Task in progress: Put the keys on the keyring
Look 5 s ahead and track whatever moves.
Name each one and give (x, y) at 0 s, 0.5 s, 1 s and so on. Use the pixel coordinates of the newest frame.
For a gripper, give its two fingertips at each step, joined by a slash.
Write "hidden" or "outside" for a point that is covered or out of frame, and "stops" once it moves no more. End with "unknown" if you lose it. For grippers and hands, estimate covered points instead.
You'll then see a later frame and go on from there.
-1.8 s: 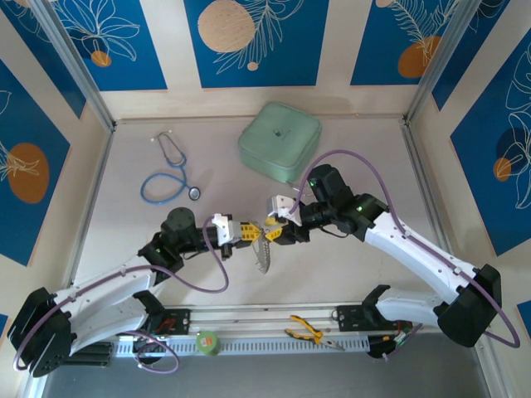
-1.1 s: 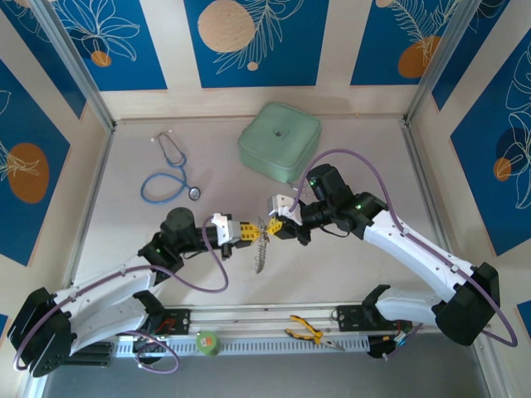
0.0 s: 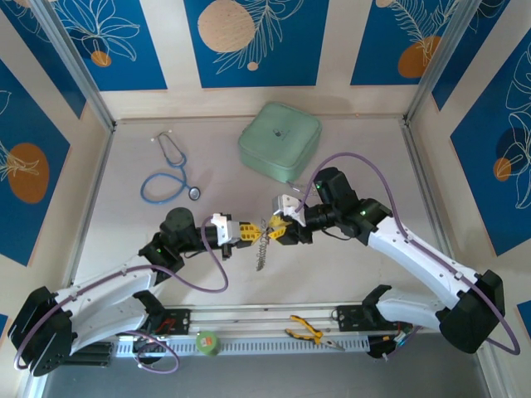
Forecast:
robot's right gripper: (270, 235)/(270, 226) (264, 233)/(264, 232) (268, 231)/(268, 230) (265, 233)/(265, 233) (267, 235)/(267, 224) (266, 234)/(266, 228) (267, 232)/(267, 232) (266, 236)/(266, 236) (267, 237)/(266, 232) (271, 236)/(270, 228) (269, 235)/(269, 234)

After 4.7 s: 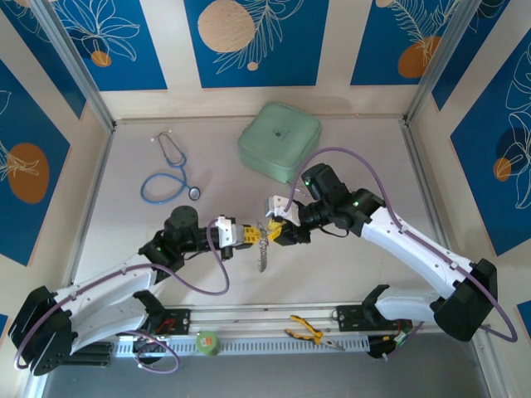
robot's left gripper: (260, 235)/(261, 236) (260, 235)/(260, 236) (264, 231)/(264, 232) (266, 228)/(266, 229) (266, 229)/(266, 230) (266, 229)/(266, 230) (263, 222)/(265, 235) (260, 226)/(262, 236) (261, 229)/(262, 234) stops

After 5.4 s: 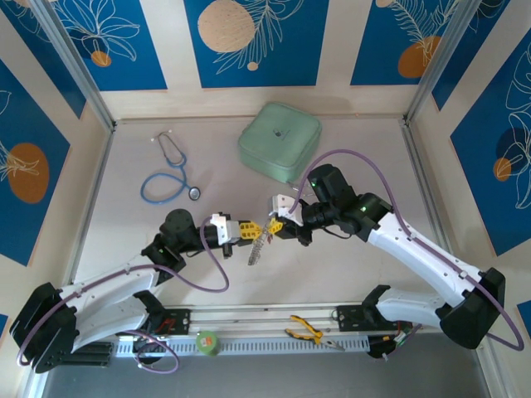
robot's right gripper: (270, 230)/(270, 229) (270, 231)/(270, 225) (269, 232)/(269, 224) (266, 228)/(266, 227) (269, 229)/(269, 228) (265, 231)/(265, 230) (275, 231)/(275, 221) (271, 229)/(271, 229) (269, 233)/(268, 224) (277, 242)/(277, 231) (272, 241)/(272, 230)

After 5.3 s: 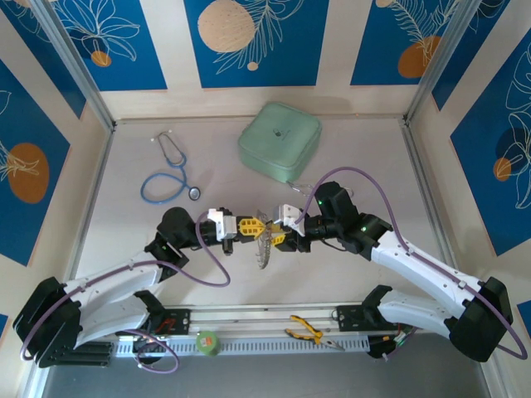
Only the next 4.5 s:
metal keyring plate with loops: (263, 240) (264, 238) (263, 243) (260, 244) (246, 236) (214, 235) (239, 251) stops
key with red tag: (274, 231) (271, 232) (272, 233) (271, 234) hidden hidden hidden hidden (276, 252) (276, 252)
key with black tag: (269, 230) (268, 230) (267, 232) (266, 233) hidden hidden (262, 246) (263, 250) (263, 254) (263, 255)
robot's left gripper: (265, 227)/(265, 228) (265, 227)/(265, 227) (263, 233)/(263, 233) (260, 225)/(262, 241) (199, 185)/(227, 206) (185, 179)/(217, 192) (189, 181)/(222, 192) (166, 181)/(198, 186) (153, 191)/(184, 193) (155, 191)/(185, 192)
robot's right gripper: (270, 241)/(270, 231) (267, 241)/(267, 234) (274, 234)/(274, 234) (273, 232)/(273, 232) (239, 216)/(239, 216) (245, 227)/(245, 227) (286, 246)/(286, 239) (321, 199)/(328, 194) (339, 196)/(346, 195) (341, 185)/(351, 183)

